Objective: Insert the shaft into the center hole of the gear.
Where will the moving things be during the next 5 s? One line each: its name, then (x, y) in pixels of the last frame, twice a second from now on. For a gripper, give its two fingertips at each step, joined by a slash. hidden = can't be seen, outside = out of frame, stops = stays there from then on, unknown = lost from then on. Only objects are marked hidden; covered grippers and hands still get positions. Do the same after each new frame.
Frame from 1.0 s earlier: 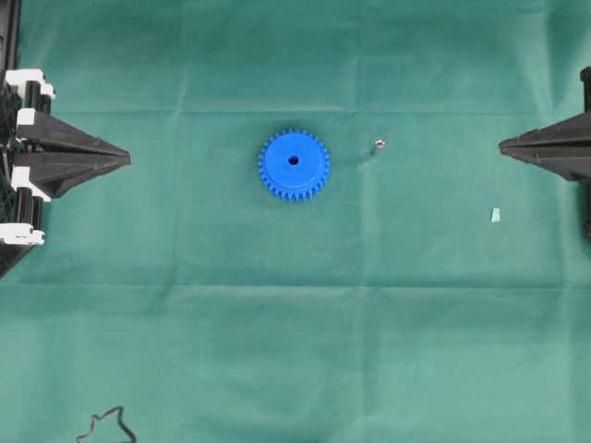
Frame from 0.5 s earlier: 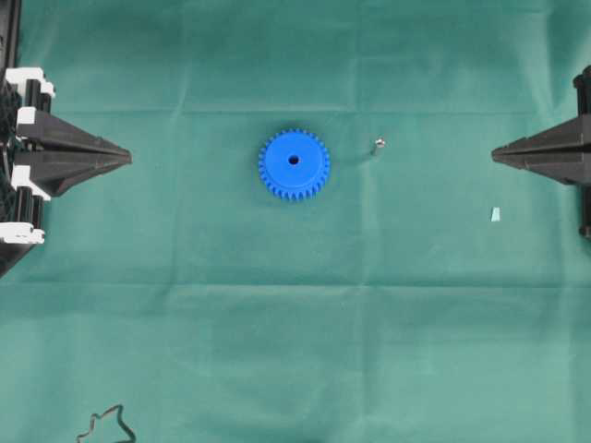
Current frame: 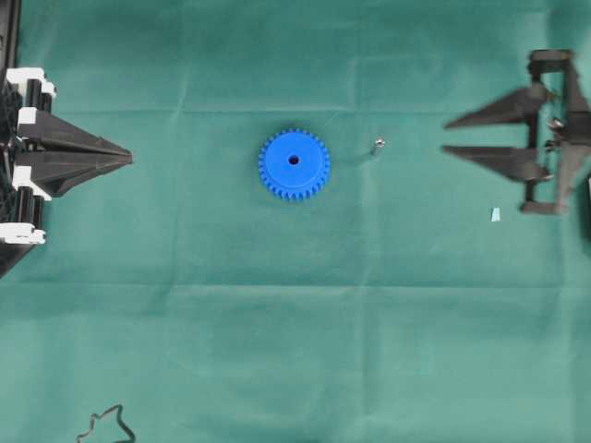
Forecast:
small metal shaft: (378, 148) (378, 148) (378, 147) (378, 146) (377, 145) (375, 139) (357, 143) (317, 151) (290, 156) (290, 152) (289, 146)
right gripper: (444, 126)/(441, 149) (382, 122)/(378, 169) (379, 127)/(376, 160) (376, 132)/(375, 152) (373, 134)/(373, 146) (372, 127)/(371, 139) (354, 131)/(353, 143) (312, 140)/(312, 153) (284, 148)/(284, 160) (283, 143)/(283, 155) (282, 136)/(282, 149)

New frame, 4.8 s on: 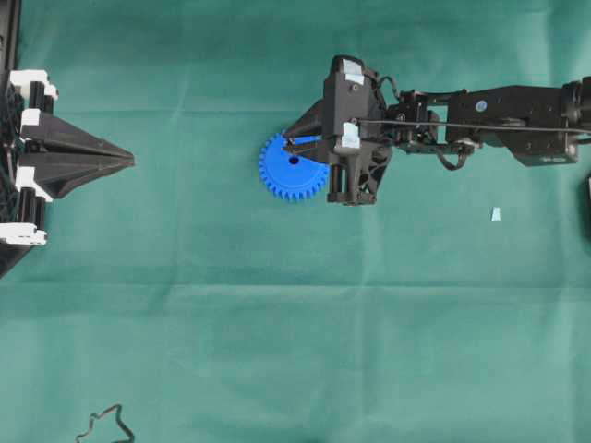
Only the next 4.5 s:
small metal shaft: (289, 145) (288, 148) (287, 152) (285, 155) (289, 150) (292, 151) (294, 155) stops
right gripper: (283, 135)/(283, 148) (282, 138)/(282, 151) (281, 142)/(281, 154) (280, 145)/(280, 158) (283, 139)/(283, 152) (286, 140)/(286, 152) (288, 145)/(287, 157) (296, 140)/(294, 159) (316, 117)/(313, 155) (336, 93)/(333, 151)

